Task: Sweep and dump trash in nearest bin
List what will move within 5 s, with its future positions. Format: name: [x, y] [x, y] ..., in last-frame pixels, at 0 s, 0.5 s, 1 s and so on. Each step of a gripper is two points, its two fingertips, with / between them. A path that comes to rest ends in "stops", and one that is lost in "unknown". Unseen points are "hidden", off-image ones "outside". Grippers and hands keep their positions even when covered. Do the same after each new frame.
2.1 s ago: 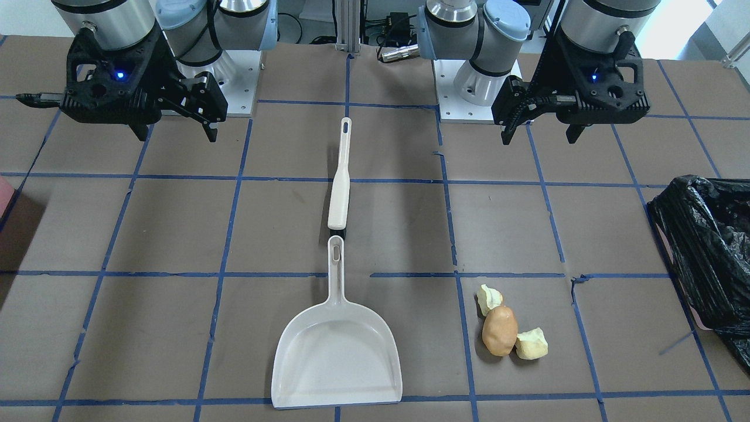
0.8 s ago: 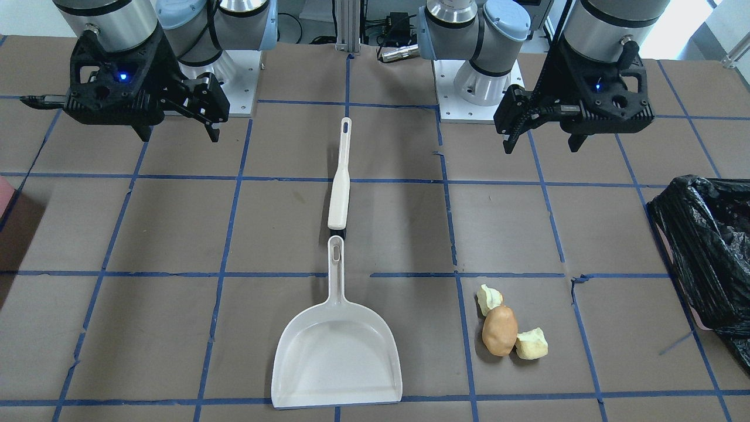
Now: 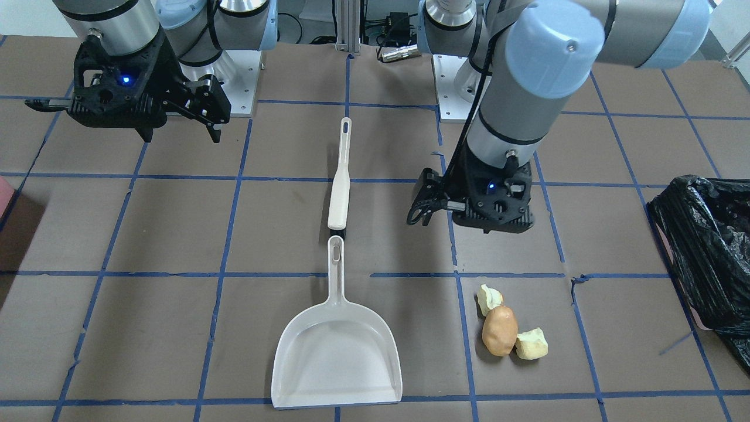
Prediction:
white dustpan: [336, 347] [336, 347] [336, 347] [336, 347] [336, 347] [336, 347] [328, 348] [354, 356] [390, 365] [425, 375] [469, 355]
robot's left gripper: [471, 236]/[416, 228] [407, 261]/[356, 253] [363, 272]/[316, 263] [347, 269]/[303, 261] [349, 259]/[308, 252] [350, 259]/[313, 253] [344, 262]/[319, 259] [347, 268]/[331, 266] [379, 278]/[362, 277] [432, 280]/[413, 277] [509, 267]/[491, 262]
robot's right gripper: [215, 138]/[152, 137] [215, 138]/[152, 137] [215, 139]/[152, 138] [216, 138]/[152, 140] [216, 138]/[152, 143] [216, 139]/[152, 144] [216, 139]/[152, 144] [216, 139]/[152, 144] [226, 146]/[165, 152] [274, 147]/[219, 152] [313, 146]/[265, 148]

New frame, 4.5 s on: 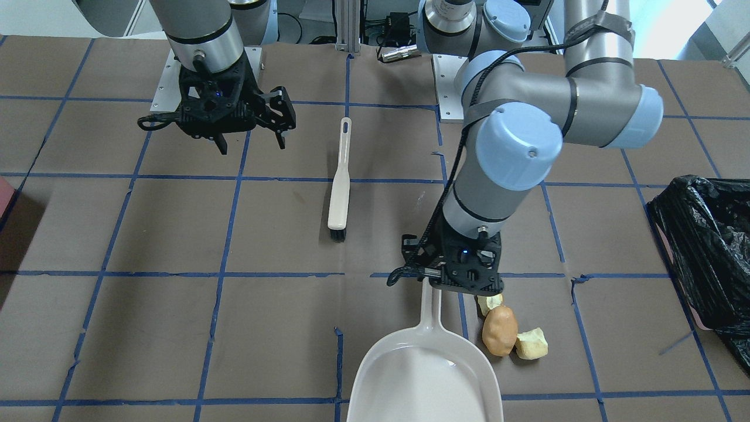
white dustpan: [425, 375] [470, 355] [514, 334] [558, 314] [576, 302] [594, 305] [606, 311] [602, 317] [598, 324] [592, 325] [588, 325]
white hand brush: [340, 185] [340, 185] [340, 185] [340, 185] [340, 185] [340, 185] [340, 185] [340, 185] [340, 185] [338, 191] [348, 203]
robot's left gripper: [432, 280]/[414, 277] [510, 267]/[492, 262] [573, 251]/[555, 242] [629, 247]/[614, 234] [657, 257]/[645, 242] [696, 281]/[687, 265] [698, 295]/[689, 279] [686, 301]/[679, 285] [688, 314]/[681, 298] [681, 318]/[674, 302] [676, 318]/[669, 302]
robot's right gripper: [274, 147]/[220, 152] [314, 146]/[266, 148] [334, 143]/[290, 143] [348, 144]/[308, 144] [355, 152]/[318, 151] [359, 154]/[322, 153] [359, 153]/[325, 151] [353, 152]/[332, 151] [348, 151]/[338, 151] [345, 156]/[335, 155] [349, 165]/[338, 163]

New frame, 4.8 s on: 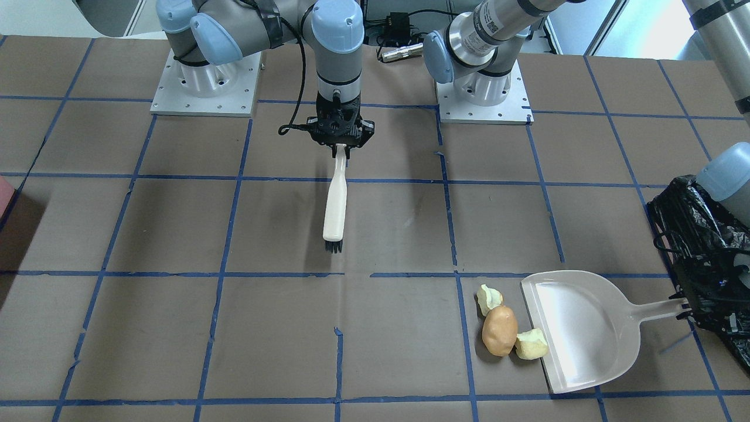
white hand brush: [336, 195] [364, 214] [392, 234] [419, 251] [446, 265] [468, 275] [484, 283] [501, 290] [526, 294] [553, 294] [547, 292]
brown bread roll: [499, 331] [497, 331] [495, 331] [493, 330] [492, 330] [499, 333] [514, 339] [529, 345] [546, 347] [561, 343] [559, 343]
pale bread chunk: [489, 300] [489, 300] [489, 300] [489, 300] [489, 300] [489, 300] hidden hidden hidden [510, 302] [510, 302]
pale bread chunk: [532, 343] [529, 343] [526, 342] [525, 341] [524, 341] [531, 344] [546, 348] [561, 353] [580, 355] [598, 353] [596, 353]
robot's right gripper: [346, 158]/[335, 157] [361, 180]/[350, 177] [411, 201]/[401, 195] [459, 215]/[449, 208] [478, 228]/[467, 221] [487, 237]/[476, 232] [490, 237]/[478, 233] [500, 243]/[488, 243] [512, 249]/[501, 253] [524, 252]/[513, 258] [530, 243]/[518, 248]

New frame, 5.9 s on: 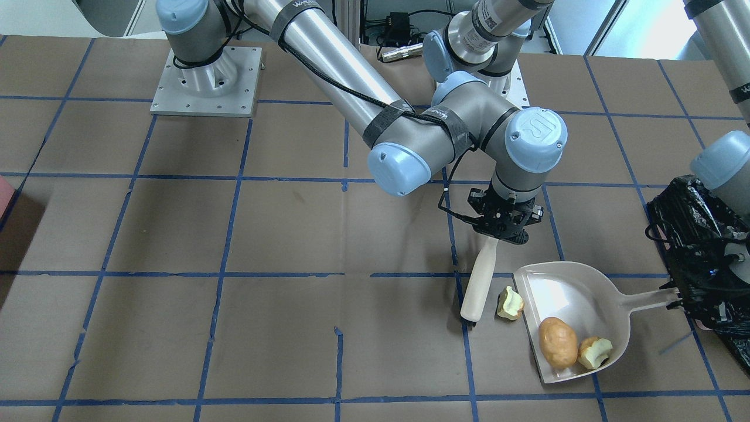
white dustpan: [579, 319] [579, 319] [578, 319] [577, 320] [574, 320] [571, 320] [568, 320] [567, 320] [567, 320] [575, 320] [634, 299]
white hand brush: [483, 268] [503, 274] [529, 282] [549, 288] [540, 282] [531, 276] [520, 273] [494, 273] [424, 279] [377, 246] [362, 234]
brown bread roll: [558, 342] [558, 342] [567, 348] [574, 353] [567, 351] [559, 350] [554, 348] [552, 346] [555, 346] [567, 347] [632, 326]
pale bread chunk: [510, 302] [515, 305] [543, 310] [567, 315] [560, 313] [553, 310] [542, 306] [532, 302] [531, 303] [539, 305] [593, 286]
pale bread chunk: [595, 353] [595, 353] [600, 353] [602, 353] [597, 352] [591, 352] [588, 351] [587, 351] [589, 351] [601, 351] [667, 327]
robot's left gripper: [667, 308]/[661, 292] [668, 308]/[661, 292] [668, 307]/[662, 291] [667, 307]/[660, 291] [663, 307]/[656, 291] [658, 307]/[652, 291] [655, 307]/[648, 291] [654, 308]/[647, 292] [653, 305]/[645, 290] [664, 298]/[655, 282] [707, 269]/[695, 254]
robot's right gripper: [500, 226]/[488, 223] [519, 228]/[506, 226] [534, 239]/[522, 241] [541, 240]/[529, 243] [540, 234]/[528, 236] [521, 231]/[509, 233] [509, 227]/[497, 229] [480, 236]/[468, 238] [420, 230]/[408, 230] [376, 192]/[364, 191] [360, 186]/[348, 186]

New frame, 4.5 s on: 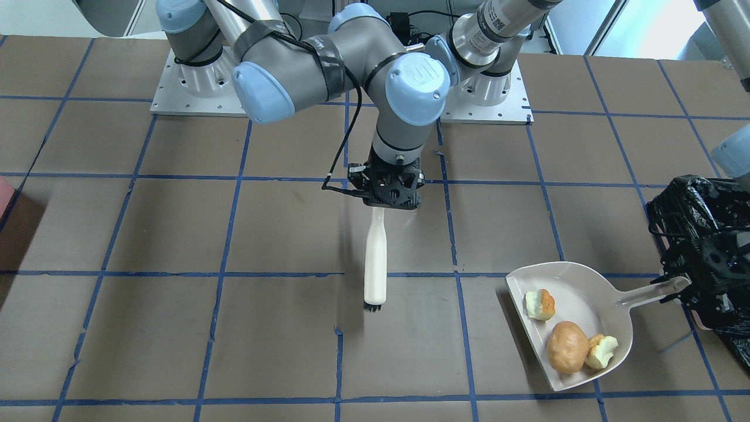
white dustpan: [575, 320] [634, 299] [691, 270] [743, 223] [749, 202] [749, 184] [749, 187] [749, 190] [749, 189] [749, 188] [748, 202]
white hand brush: [376, 246] [362, 234] [350, 224] [345, 222] stops
brown bread roll: [567, 347] [633, 326] [679, 312] hidden hidden hidden hidden [736, 244] hidden hidden hidden
pale bread chunk: [539, 305] [593, 285] [651, 261] [719, 225] [737, 207] [749, 191] [742, 194] [735, 199] [730, 205] [725, 212] hidden
pale bread chunk: [601, 351] [668, 327] [714, 311] hidden hidden hidden hidden hidden hidden hidden hidden
robot's left gripper: [664, 297]/[656, 282] [708, 268]/[696, 253] outside outside outside outside outside outside outside outside outside
robot's right gripper: [375, 192]/[363, 191] [360, 186]/[348, 186] [350, 185]/[339, 185] [348, 184]/[337, 184] [348, 184]/[337, 184] [357, 185]/[326, 184] [355, 194]/[318, 193] [333, 210]/[290, 207] [289, 204]/[238, 204] [221, 166]/[159, 169] [202, 149]/[137, 152]

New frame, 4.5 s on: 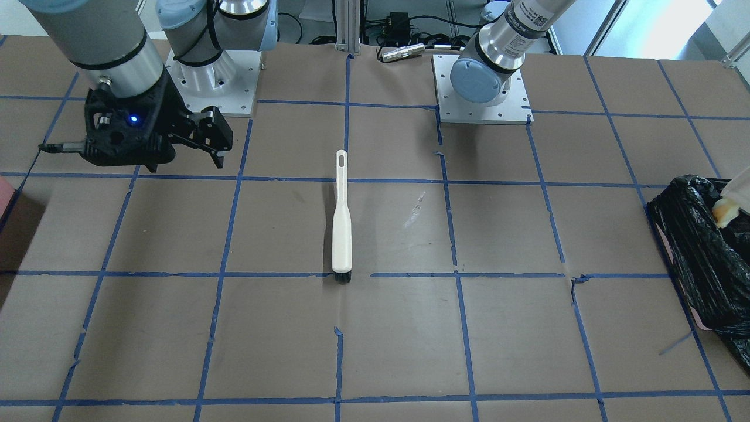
white dustpan: [749, 188] [748, 202] [747, 216] [731, 235] [653, 273] [574, 311] [503, 340] [444, 353] [387, 366] [345, 375] [334, 375]
robot's left gripper: outside outside outside outside outside/[744, 207] [647, 255]/[629, 241] [548, 268]/[531, 256] [462, 274]/[444, 267] [397, 280]/[380, 276] [366, 283]/[349, 280] [356, 286]/[339, 283]
robot's right gripper: [220, 165]/[159, 168] [202, 149]/[137, 152] stops

